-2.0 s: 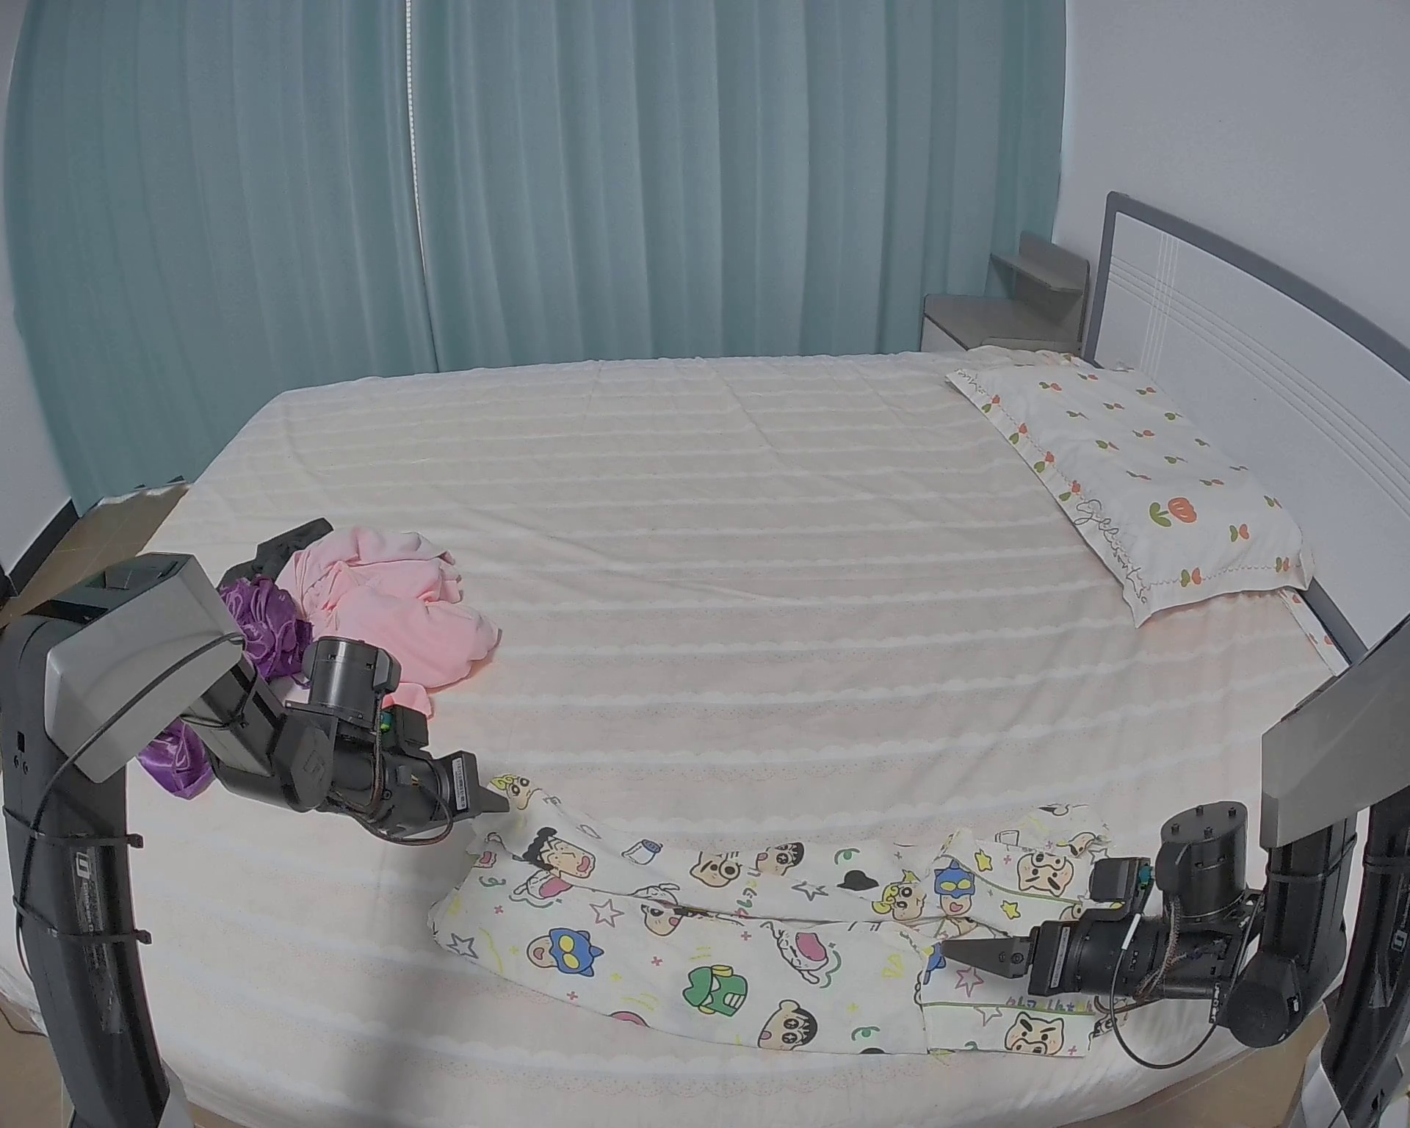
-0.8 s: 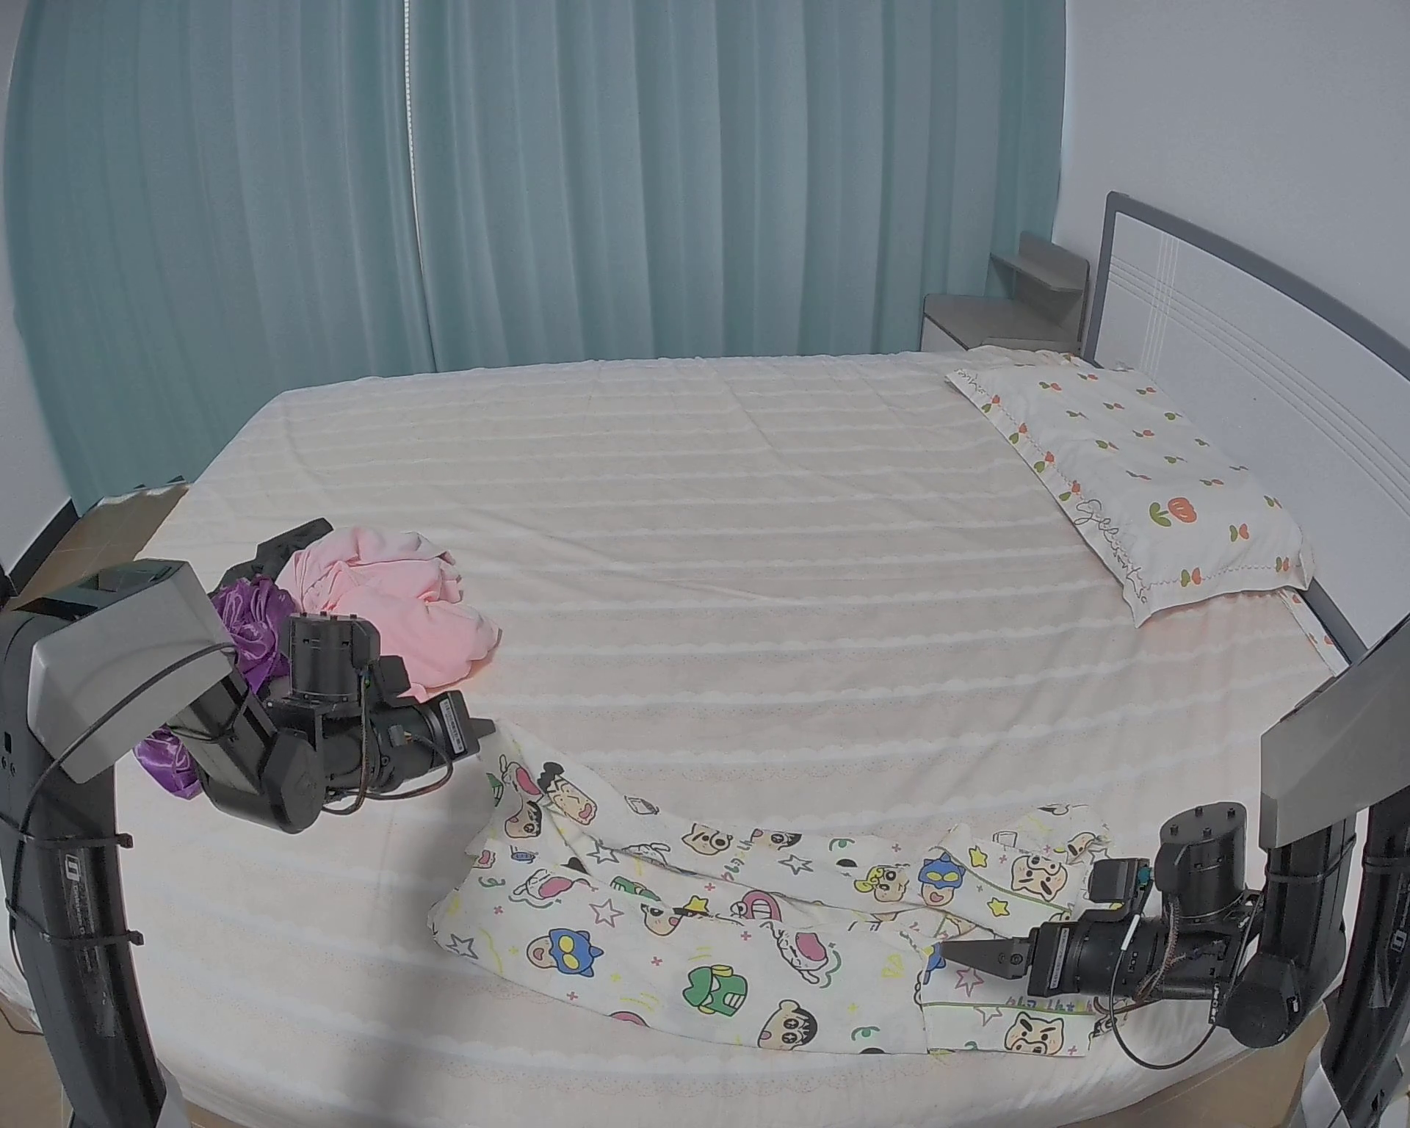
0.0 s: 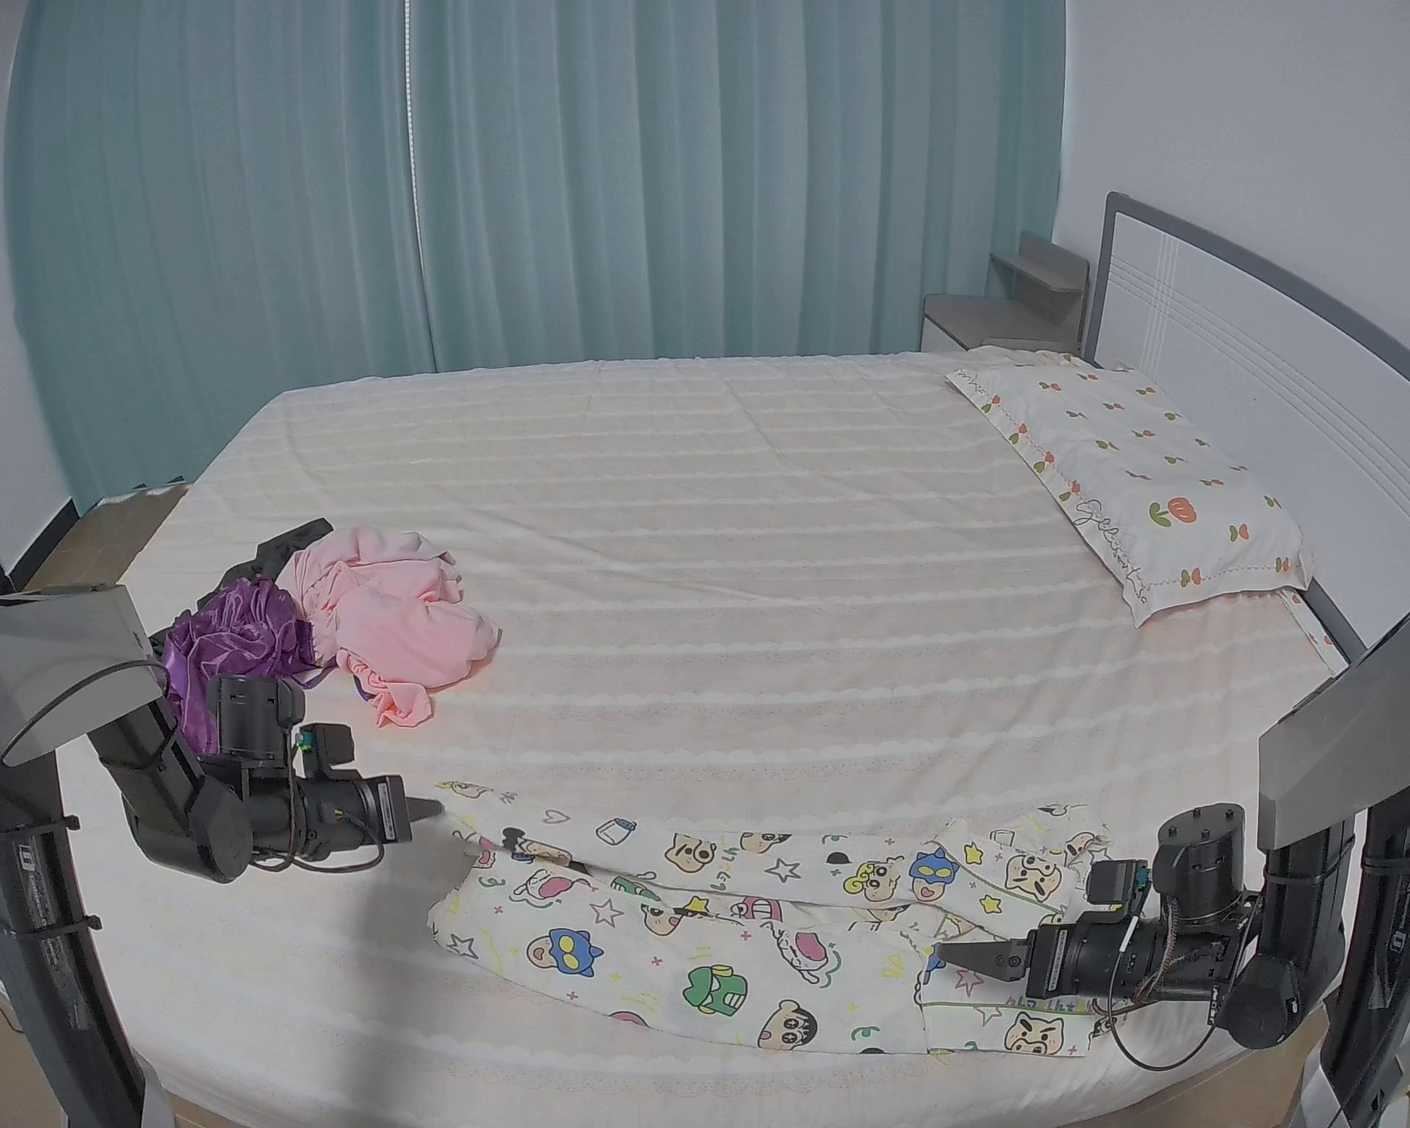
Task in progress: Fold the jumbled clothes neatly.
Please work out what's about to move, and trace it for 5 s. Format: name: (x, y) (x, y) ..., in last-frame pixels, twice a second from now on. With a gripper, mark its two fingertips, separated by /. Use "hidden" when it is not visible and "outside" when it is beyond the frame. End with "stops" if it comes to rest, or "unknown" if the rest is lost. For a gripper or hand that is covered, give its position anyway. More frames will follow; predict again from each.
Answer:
white cartoon-print shirt: (778, 925) (778, 926) (778, 928) (778, 928) (778, 928) (775, 927) (768, 926) (747, 921) (661, 898) (567, 879) (584, 879)
robot's left gripper: (436, 819)/(439, 818) (410, 867)/(476, 864) (407, 859)/(474, 840) (399, 812)/(464, 786) (448, 841)/(525, 832) (479, 862)/(560, 861) (522, 869)/(528, 869) (478, 835)/(484, 835) (372, 787)/(377, 785) (224, 739)/(229, 737) (267, 700)/(273, 698)

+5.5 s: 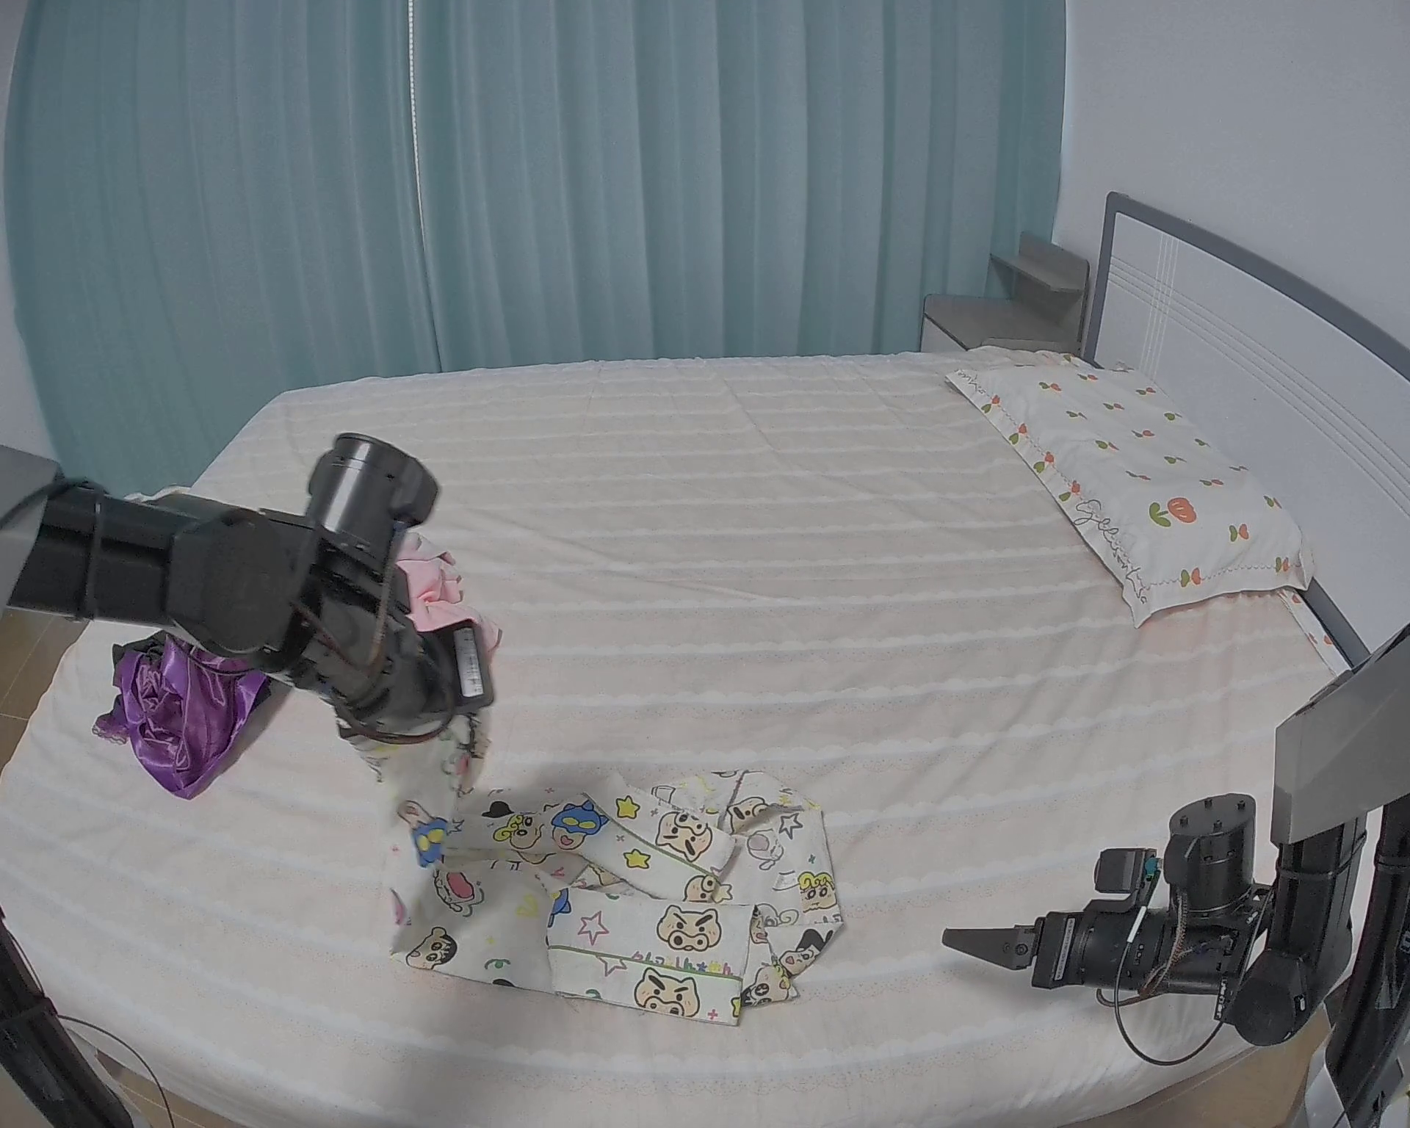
white cartoon-print shirt: (602, 879) (637, 888) (651, 890) (667, 892) (667, 892) (667, 892) (667, 892) (668, 882) (669, 864) stops
robot's left gripper: (485, 719)/(494, 716) (668, 759)/(678, 756) (731, 758)/(741, 754) (678, 792)/(793, 742) (579, 845)/(678, 780) (555, 842)/(630, 759) (546, 863)/(619, 782) (547, 871)/(620, 793) (544, 859)/(613, 780) (541, 866)/(611, 789) (541, 869)/(611, 793)
robot's right gripper: (948, 934)/(1016, 931) (946, 938)/(1014, 934) (943, 942)/(1012, 938) (942, 945)/(1011, 941) (942, 945)/(1011, 941) (943, 928)/(1013, 925) (888, 868)/(959, 870) (889, 878)/(960, 882) (842, 835)/(916, 840) (786, 850)/(860, 851) (835, 877)/(840, 877)

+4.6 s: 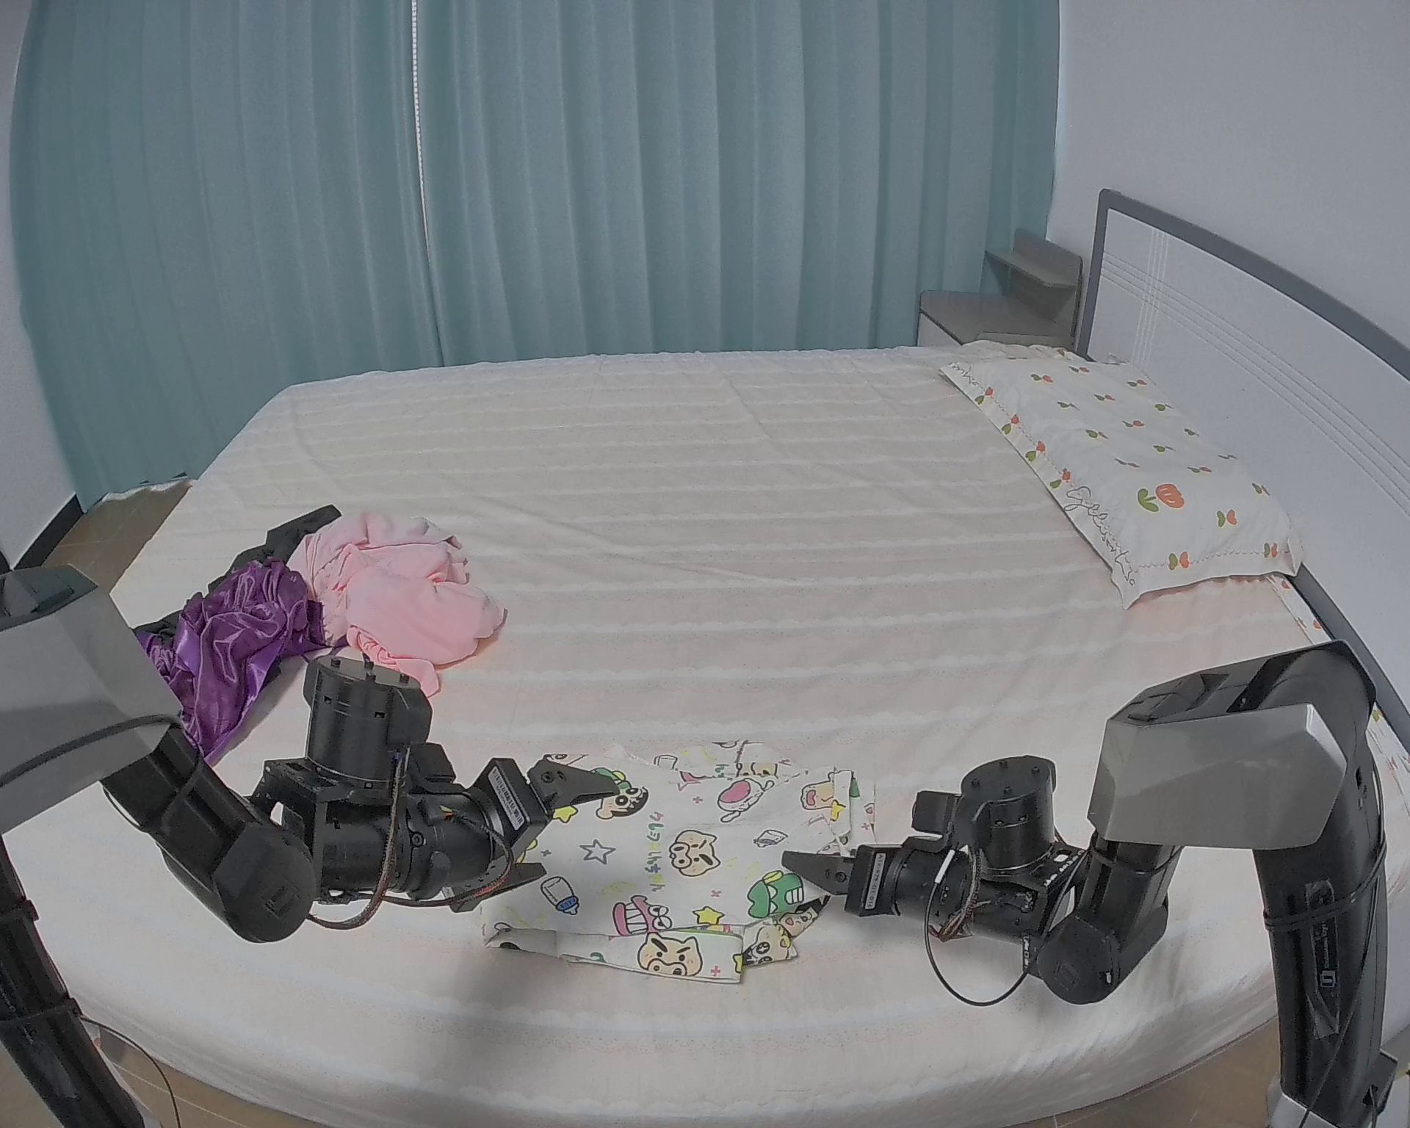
robot's left gripper: (542, 867)/(612, 791) (541, 869)/(611, 793) (541, 870)/(612, 794) (541, 871)/(611, 794) (539, 868)/(608, 791) (542, 866)/(609, 791) (541, 867)/(607, 792) (539, 866)/(605, 791) (522, 833)/(584, 759) (488, 849)/(568, 813) (516, 852)/(597, 821)
robot's right gripper: (796, 854)/(850, 855) (844, 884)/(848, 884) (867, 922)/(872, 921) (847, 911)/(925, 897) (831, 770)/(910, 773) (804, 794)/(880, 797) (848, 786)/(851, 786) (862, 767)/(866, 767) (840, 775)/(914, 784) (823, 814)/(898, 820) (783, 832)/(858, 839)

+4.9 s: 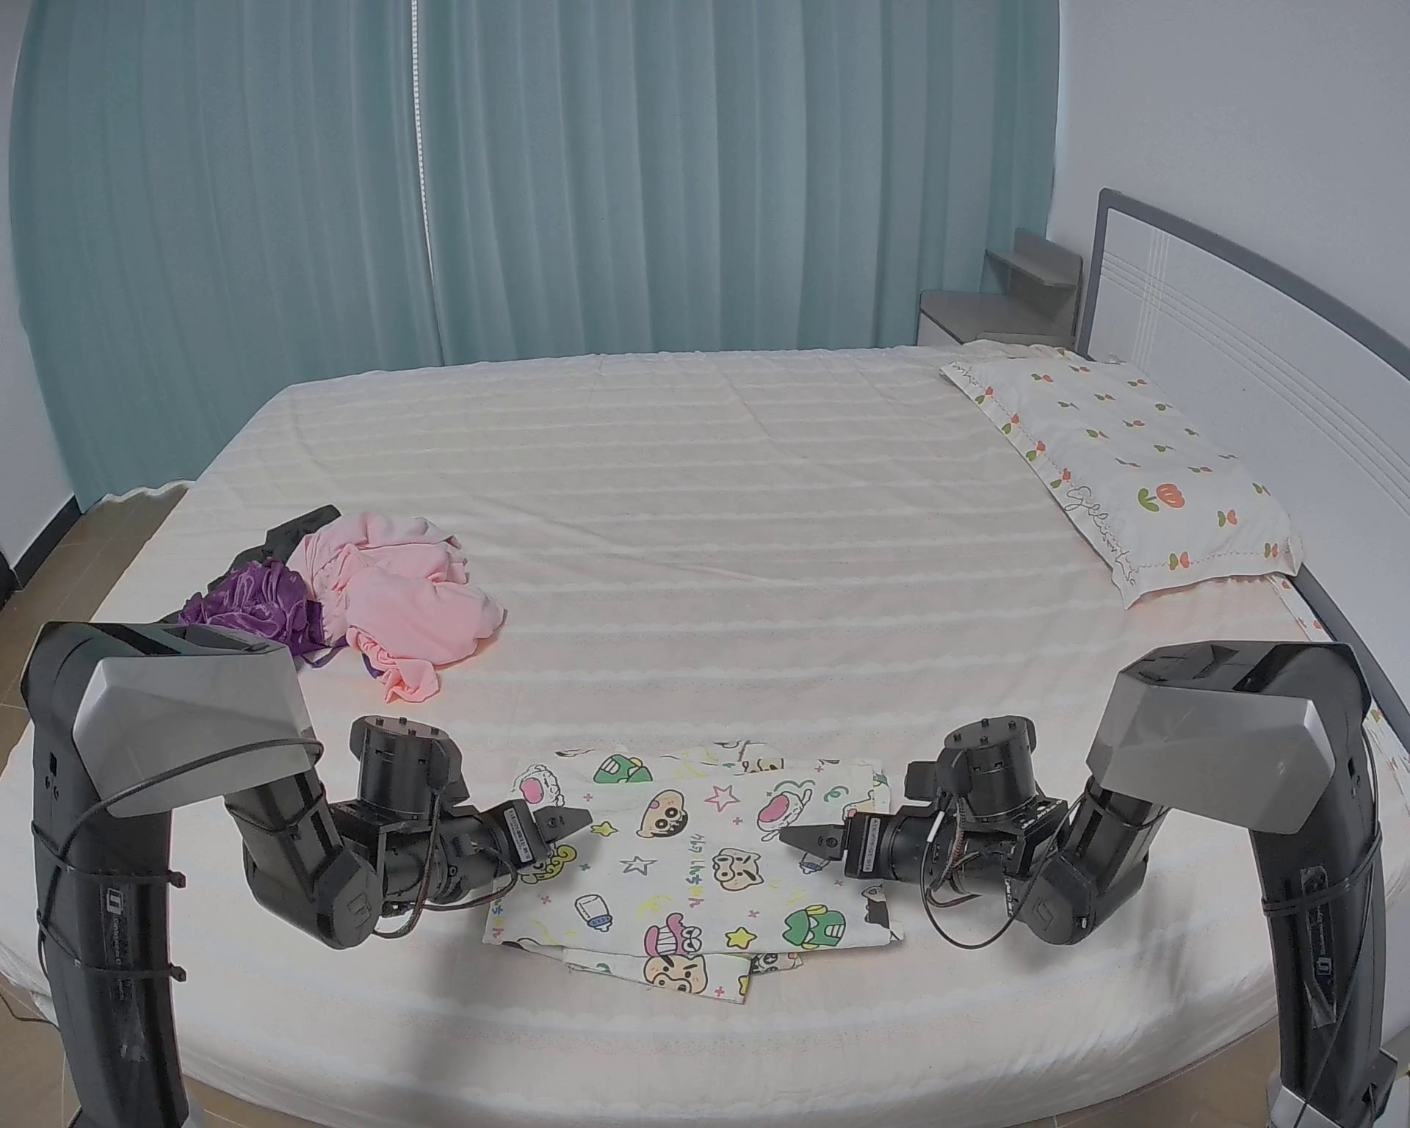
robot's left gripper: (507, 850)/(587, 817) (559, 849)/(565, 846) (564, 846)/(570, 843) (559, 847)/(565, 844) (552, 849)/(559, 846) (551, 851)/(558, 849) (549, 858)/(560, 854) (522, 850)/(600, 821) (512, 863)/(586, 835) (491, 844)/(561, 812) (480, 830)/(545, 789)
robot's right gripper: (785, 830)/(860, 837) (817, 835)/(821, 836) (819, 836)/(822, 836) (818, 836)/(822, 836) (819, 834)/(823, 835) (820, 836)/(824, 837) (807, 842)/(852, 846) (809, 865)/(889, 870) (806, 913)/(889, 909) (848, 927)/(853, 927) (859, 956)/(877, 953)

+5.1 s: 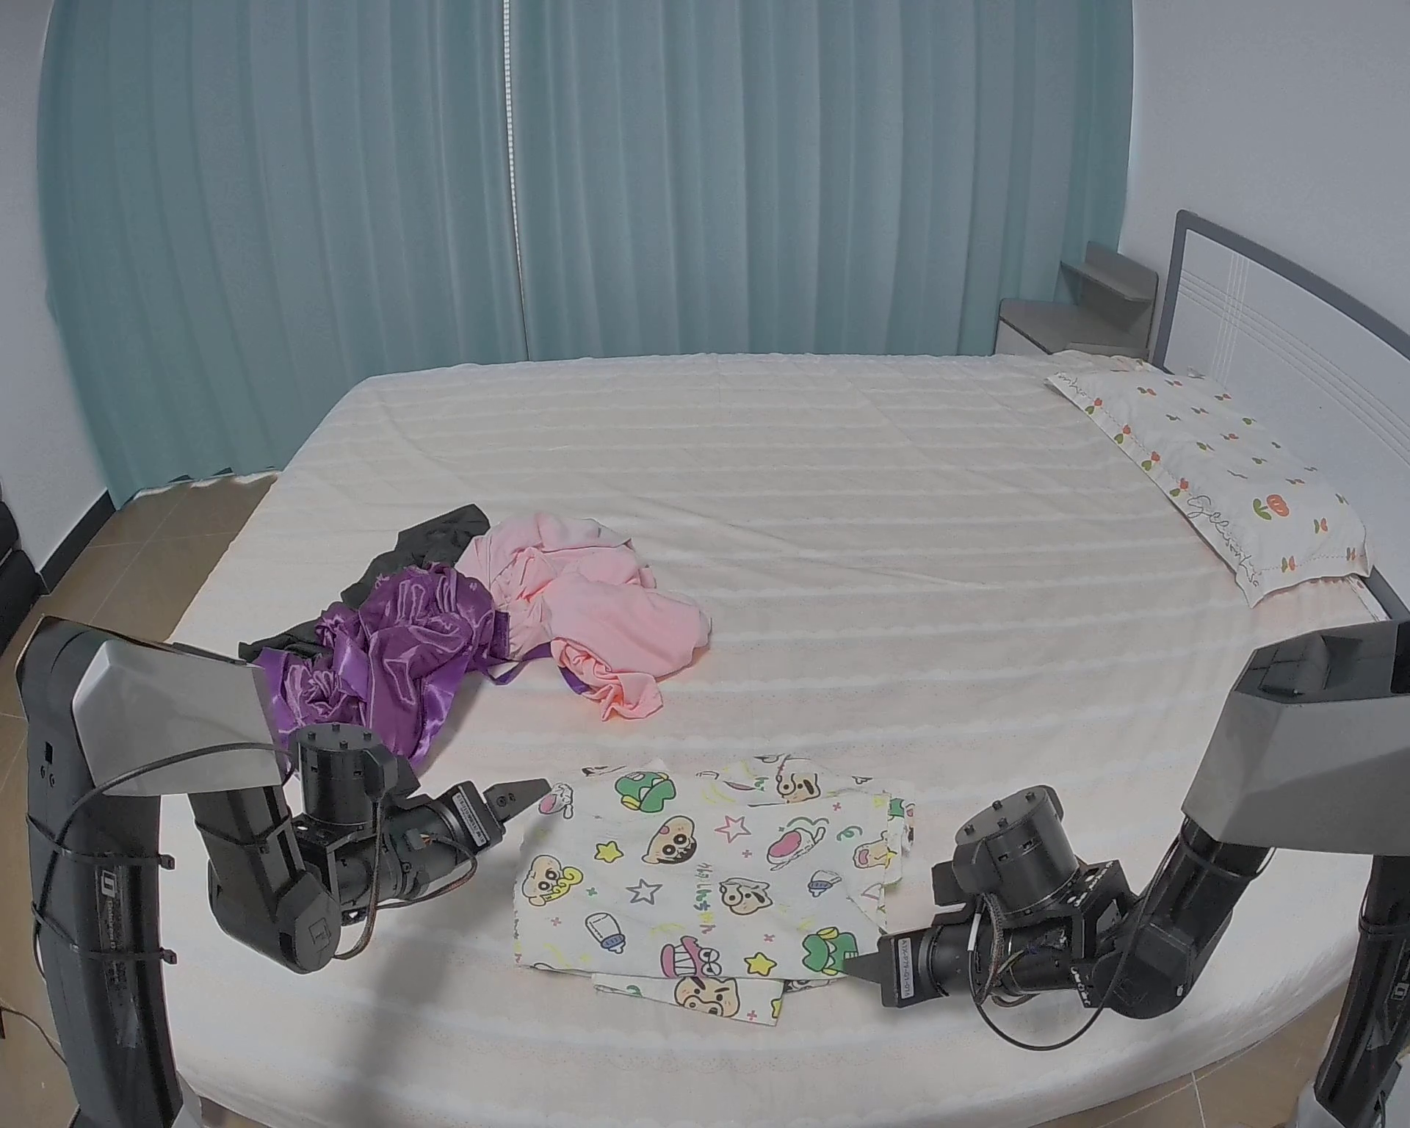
robot's left gripper: (479, 827)/(544, 786) (476, 821)/(540, 779) (478, 820)/(542, 776) (479, 821)/(543, 777) (479, 819)/(543, 775) (479, 816)/(542, 770) (431, 709)/(499, 655) (301, 676)/(380, 605) (49, 778)/(111, 728) outside outside
robot's right gripper: (841, 963)/(897, 951) (840, 837)/(933, 838) (805, 807)/(893, 814) (856, 806)/(861, 807) (860, 772)/(864, 772) (838, 760)/(922, 778) (966, 721)/(1056, 743) (1179, 734)/(1263, 738) (1320, 854)/(1394, 834) (1334, 941)/outside (1338, 942)/outside

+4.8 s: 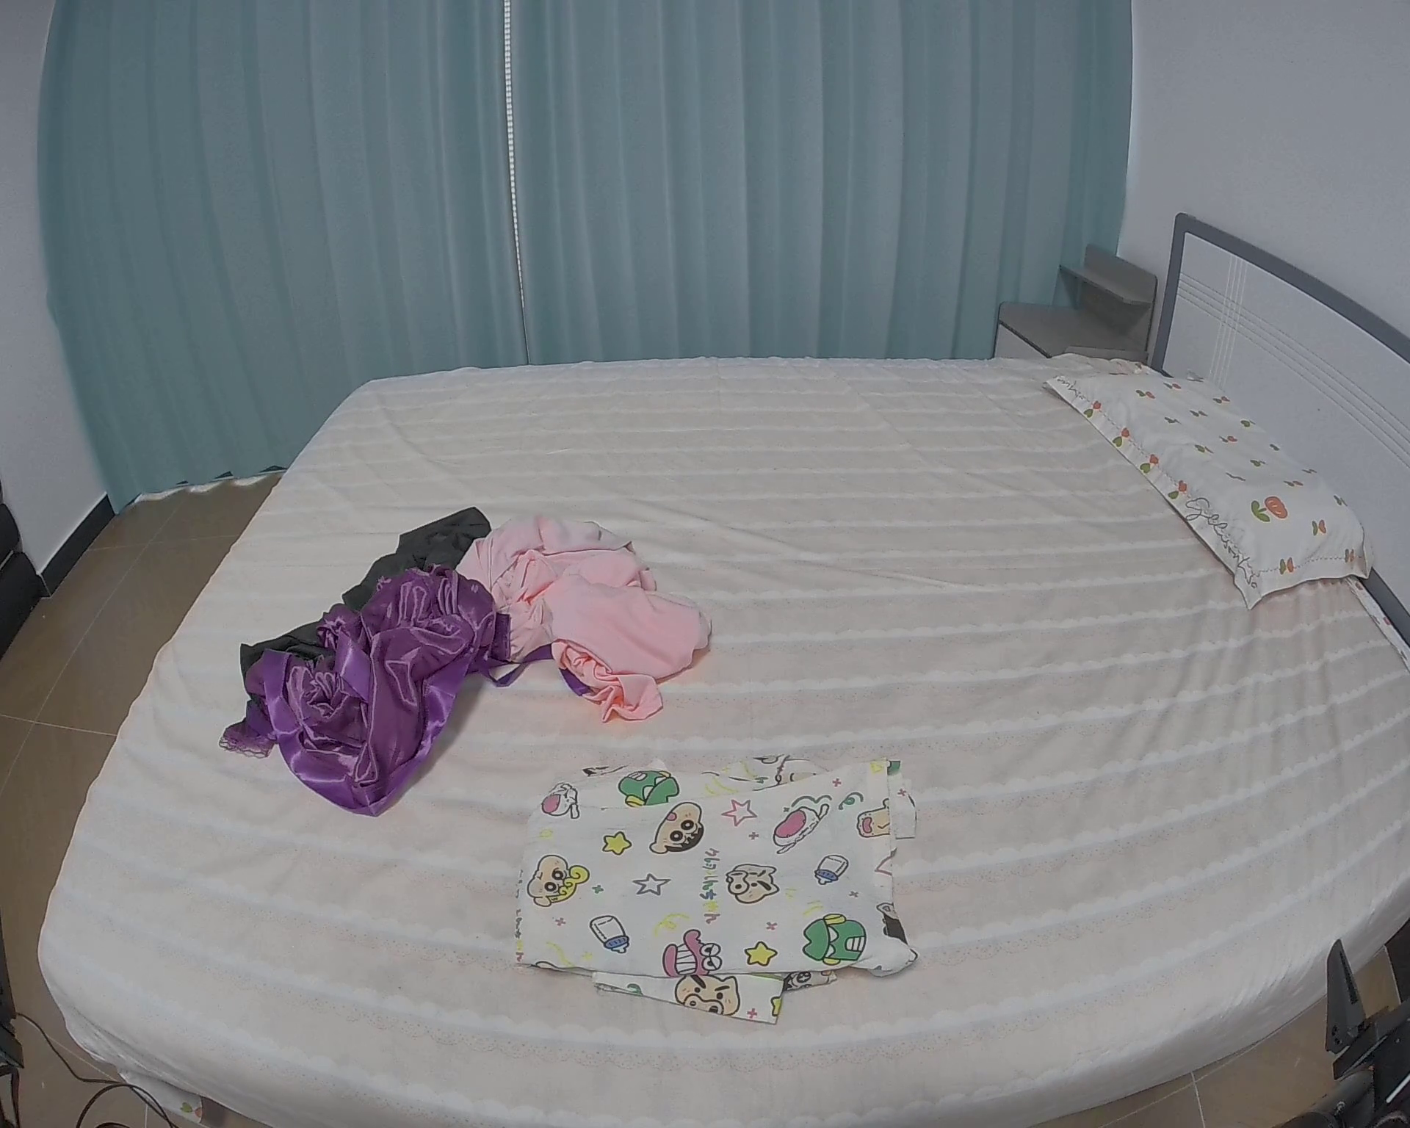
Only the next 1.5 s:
robot's left gripper: outside outside/(10, 869) (41, 921)/(139, 970) (88, 937)/(194, 1024)

